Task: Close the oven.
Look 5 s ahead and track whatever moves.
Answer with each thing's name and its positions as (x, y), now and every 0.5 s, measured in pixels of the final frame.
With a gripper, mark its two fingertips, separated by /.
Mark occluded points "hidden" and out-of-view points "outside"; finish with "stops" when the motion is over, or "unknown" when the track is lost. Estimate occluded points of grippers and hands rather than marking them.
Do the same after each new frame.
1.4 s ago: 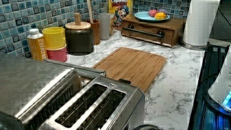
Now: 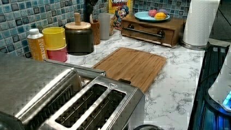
toaster oven door: (65, 78) (65, 78) (65, 78) (65, 78) (65, 78) (65, 78) (65, 78) (65, 78) (64, 77) (62, 74) (54, 69)
black robot gripper: (86, 22)/(91, 15) (83, 39)/(88, 31) (80, 56)/(86, 47) (74, 65)/(81, 54) (75, 68)/(80, 56) (79, 73)/(83, 60) (80, 75)/(84, 61) (79, 74)/(83, 61) (78, 71)/(83, 57) (75, 64)/(81, 48) (59, 54)/(73, 37)

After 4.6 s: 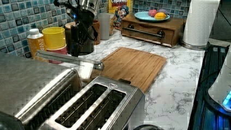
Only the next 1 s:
toaster oven door: (61, 73) (52, 68) (45, 66)
black robot gripper: (74, 62)/(80, 47) (53, 54)/(72, 35) (29, 46)/(65, 27)

